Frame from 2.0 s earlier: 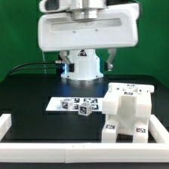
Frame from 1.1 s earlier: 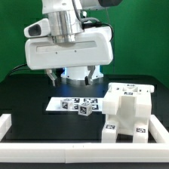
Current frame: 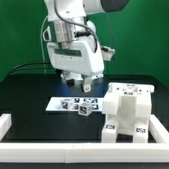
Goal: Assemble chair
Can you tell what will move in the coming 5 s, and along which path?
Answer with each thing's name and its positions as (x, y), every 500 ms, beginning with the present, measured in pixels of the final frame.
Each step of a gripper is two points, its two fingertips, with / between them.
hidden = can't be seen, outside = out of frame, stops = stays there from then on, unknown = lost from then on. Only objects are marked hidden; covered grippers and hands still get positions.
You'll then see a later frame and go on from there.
white cube nut with markers: (85, 109) (85, 109) (85, 109) (85, 109) (84, 109) (81, 109) (78, 109) (59, 101) (53, 99) (50, 108) (51, 112)
gripper: (72, 87)/(84, 91) (81, 91)/(76, 98) (84, 96)/(72, 102) (89, 103)/(78, 110) (89, 109)/(81, 115) (79, 111)/(76, 114) (76, 111)/(77, 114) (48, 106)/(55, 107) (48, 104)/(57, 104) (47, 114)/(55, 114) (47, 116)/(56, 116)

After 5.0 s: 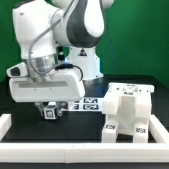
white cube nut with markers: (51, 112) (54, 114) (54, 114) (54, 114) (54, 114) (54, 114) hidden hidden (73, 83) (81, 79) (108, 66)
gripper: (47, 116)/(56, 116) (45, 116)/(61, 116) (43, 107)/(64, 105) (41, 112)/(60, 111) (42, 107)/(59, 110) (42, 105)/(58, 110) (46, 110)/(62, 116) (52, 109)/(59, 111) (69, 85)/(78, 86) (81, 73)/(92, 73) (104, 69)/(115, 69)

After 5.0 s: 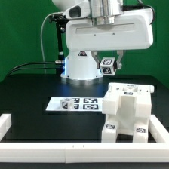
white cube nut with markers: (108, 66) (125, 66) (139, 70) (148, 78) (147, 81) (147, 85) (148, 86) (148, 86) (148, 86) (150, 87) (150, 88)
white chair assembly: (128, 112) (128, 112) (128, 112) (128, 112) (129, 112) (131, 113) (134, 114) (134, 115) (134, 115) (134, 115) (135, 116)
gripper: (104, 69)/(115, 69) (127, 67)/(139, 67) (135, 72)/(147, 72) (144, 79)/(156, 79) (140, 83)/(153, 83) (140, 88)/(152, 88) (142, 90)/(155, 90) (135, 90)/(161, 89) (131, 82)/(161, 83) (141, 85)/outside (151, 85)/(162, 86)

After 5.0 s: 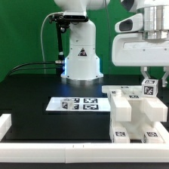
gripper: (151, 85)/(162, 86) (154, 89)/(154, 89) (153, 84)/(157, 84) (139, 80)/(165, 78) (138, 83)/(166, 80) (141, 86)/(162, 85) (145, 86)/(159, 86) (146, 85)/(158, 87) (149, 85)/(157, 87) (145, 83)/(167, 87) (140, 85)/outside

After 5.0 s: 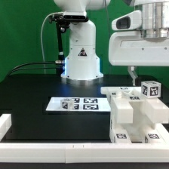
gripper: (140, 85)/outside (138, 88)/(167, 87) (147, 87)/(160, 88) (149, 87)/(159, 88) (149, 87)/(157, 89) (142, 87)/outside (136, 89)/(167, 87) (139, 92)/(161, 91) (145, 91)/(158, 92) (146, 90)/(156, 93) (147, 90)/(153, 93)

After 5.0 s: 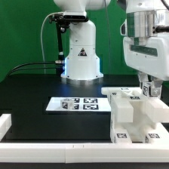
gripper: (147, 90)/(153, 93) (140, 89)/(167, 92) (138, 91)/(167, 92) (146, 92)/(161, 92) (148, 91)/(158, 93) (151, 91)/(155, 94) (150, 90)/(159, 95) (142, 90)/(167, 95) (140, 93)/outside (147, 93)/(160, 94) (146, 93)/(157, 95)

